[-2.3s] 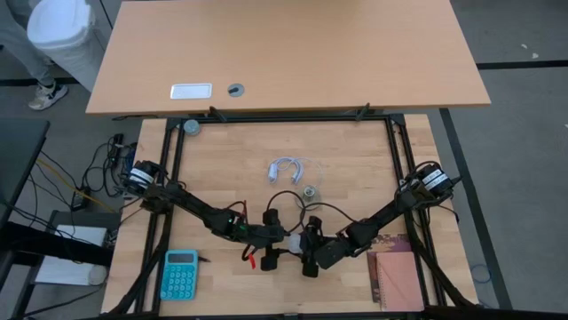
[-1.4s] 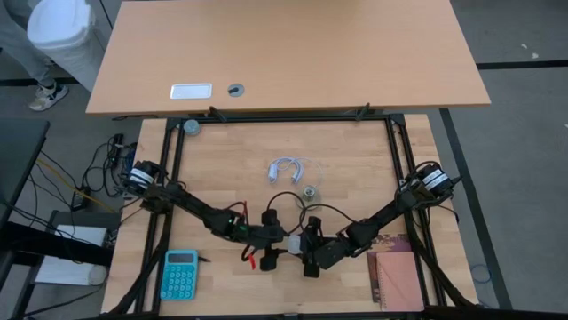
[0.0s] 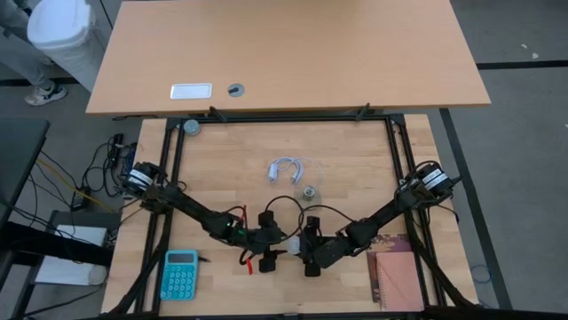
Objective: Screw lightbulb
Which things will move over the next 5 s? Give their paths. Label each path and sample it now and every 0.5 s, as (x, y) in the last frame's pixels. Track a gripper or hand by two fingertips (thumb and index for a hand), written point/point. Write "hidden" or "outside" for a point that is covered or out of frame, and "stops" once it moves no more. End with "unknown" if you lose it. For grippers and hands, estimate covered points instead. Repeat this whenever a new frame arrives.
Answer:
white light bulb: (296, 245) (295, 234) (299, 216) (310, 193) (311, 186) (308, 187) (306, 188) (309, 188) stops
robot's left gripper: (288, 237)/(288, 251) (286, 233)/(287, 246) (287, 226)/(289, 240) (296, 207)/(299, 220) (297, 192)/(301, 204) (300, 191)/(303, 203) (295, 193)/(299, 205) (302, 184)/(305, 197) (307, 179)/(310, 192) (306, 185)/(308, 198) (306, 185)/(308, 198)
robot's right gripper: (291, 251)/(292, 238) (293, 240)/(293, 227) (293, 221)/(294, 207) (301, 199)/(305, 186) (304, 192)/(307, 179) (305, 190)/(307, 178) (300, 196)/(303, 185) (304, 197)/(307, 185) stops

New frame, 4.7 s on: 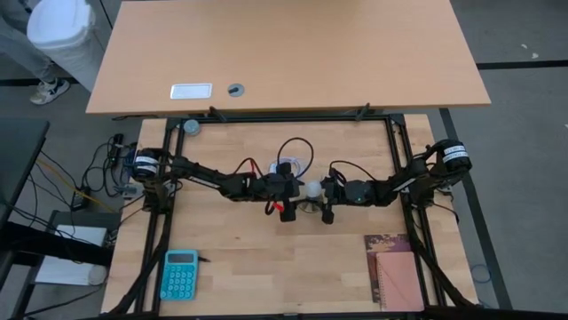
robot's left gripper: (306, 185)/(308, 198) (306, 186)/(308, 200) (309, 185)/(310, 199) (309, 183)/(310, 197) (310, 185)/(312, 198) (310, 184)/(312, 198) (310, 184)/(311, 198) (304, 192)/(304, 206) (310, 195)/(311, 208) stops

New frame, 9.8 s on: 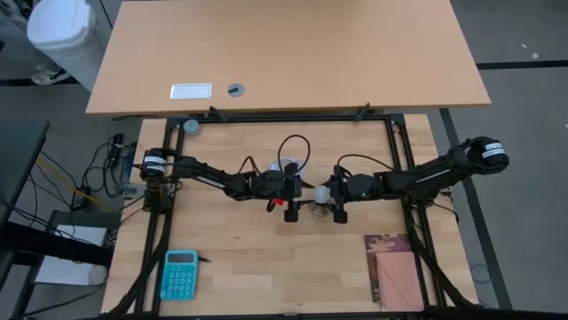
white trash bin lid: (59, 20) (59, 20) (59, 20) (62, 18) (77, 12) (90, 10) (92, 11) (92, 10) (87, 9) (64, 17) (60, 20)
hand on the left: outside outside (27, 27)/(29, 20) outside (53, 43)/(62, 42) outside outside outside (63, 42)/(72, 39) outside outside
hand on the right: outside outside (52, 65)/(57, 71) (56, 21)/(68, 24) (73, 2)/(83, 5) (86, 1)/(92, 4) (87, 1)/(94, 4) (87, 1)/(93, 4) (82, 1)/(88, 4) (48, 5)/(59, 10) outside
robot's left gripper: (315, 188)/(315, 199) (312, 189)/(312, 201) (316, 197)/(316, 208) (322, 200)/(323, 211) (325, 199)/(326, 210) (325, 200)/(326, 210) (325, 200)/(326, 210) (325, 200)/(326, 210) (324, 199)/(326, 209) stops

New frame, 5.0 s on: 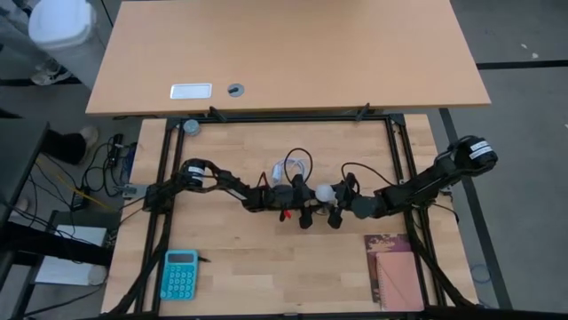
robot's right gripper: (317, 200)/(322, 188) (319, 200)/(324, 189) (319, 197)/(325, 186) (319, 200)/(325, 188) (319, 203)/(326, 187) (324, 205)/(329, 188) (327, 204)/(331, 186) (327, 206)/(331, 188) (327, 207)/(330, 189) (328, 207)/(331, 189) (331, 203)/(334, 185)

